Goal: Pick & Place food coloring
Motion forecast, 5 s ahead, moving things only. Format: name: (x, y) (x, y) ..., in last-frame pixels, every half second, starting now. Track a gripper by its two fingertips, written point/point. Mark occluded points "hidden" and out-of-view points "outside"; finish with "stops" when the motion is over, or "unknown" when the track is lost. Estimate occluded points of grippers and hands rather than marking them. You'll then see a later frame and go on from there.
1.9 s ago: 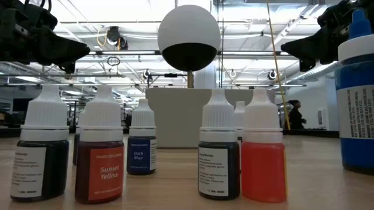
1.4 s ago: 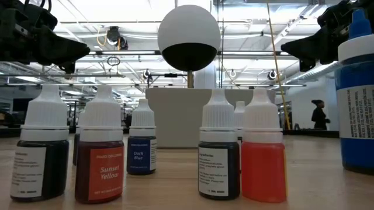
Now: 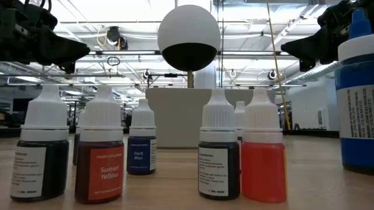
robot's left gripper: (91, 51)/(87, 48) (91, 51)/(87, 48) (91, 51)/(87, 48) (91, 47)/(87, 44) (91, 47)/(87, 44) (91, 42)/(87, 39) (93, 31)/(90, 28) (93, 31)/(90, 28) (93, 34)/(90, 31) stops
robot's right gripper: (285, 61)/(285, 61) (285, 61)/(285, 61) (285, 61)/(285, 61) (285, 61)/(285, 61) (285, 59)/(285, 59) (285, 56)/(285, 56) (285, 59)/(285, 59) (282, 56)/(282, 56) (289, 31)/(284, 35) outside outside

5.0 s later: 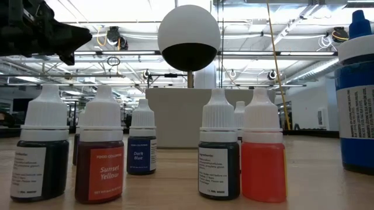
robot's left gripper: (93, 35)/(90, 32) (92, 29)/(89, 27) stops

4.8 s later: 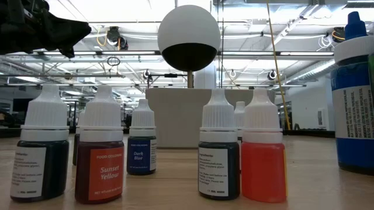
large black food coloring bottle: hidden hidden hidden (175, 48) (170, 77) (173, 90) (175, 96) (172, 103) (171, 108) (174, 109) (174, 106)
robot's left gripper: (92, 28)/(89, 25) (92, 30)/(89, 27) (93, 36)/(90, 33) (93, 38)/(90, 36) (93, 36)/(90, 34) (92, 33)/(90, 30) stops
robot's right gripper: outside outside outside (173, 52)/(176, 53) (167, 80)/(171, 81) (172, 97)/(177, 97) (175, 102)/(179, 102) (172, 115)/(176, 116) (171, 115)/(176, 116) (170, 101)/(175, 102) (170, 90)/(174, 92)

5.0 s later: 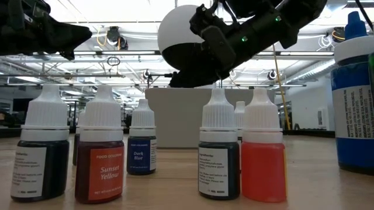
large black food coloring bottle: (174, 106) (175, 109) (175, 109) (173, 106) (171, 103) (169, 103) (167, 110) stops
robot's left gripper: (92, 33)/(90, 31) (92, 33)/(90, 30) (92, 33)/(90, 30) (92, 32)/(90, 30) (92, 32)/(90, 30) (92, 32)/(90, 30) (92, 31)/(90, 29) (92, 31)/(89, 29) (92, 33)/(90, 31) (93, 36)/(90, 34) (95, 39)/(93, 37)
robot's right gripper: (170, 90)/(174, 92) (171, 93)/(175, 94) (173, 98)/(177, 98) (172, 97)/(174, 97) (168, 91)/(170, 91) (166, 91)/(169, 92) (164, 100)/(167, 101) (161, 97)/(168, 99) (160, 96)/(168, 99) (162, 81)/(170, 86) (178, 45)/(185, 52)

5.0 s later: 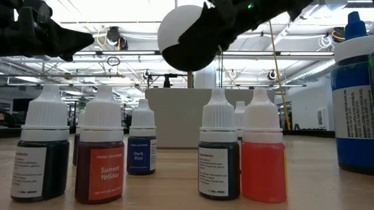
large purple food coloring bottle: hidden hidden hidden hidden hidden hidden hidden hidden (372, 92) (364, 81) (334, 41)
robot's right gripper: (178, 45)/(185, 52) (203, 4)/(203, 20) outside/(255, 17) outside/(319, 5) outside/(352, 30) outside/(359, 57) outside/(368, 70) outside outside outside/(362, 75) (347, 12)/(329, 22)

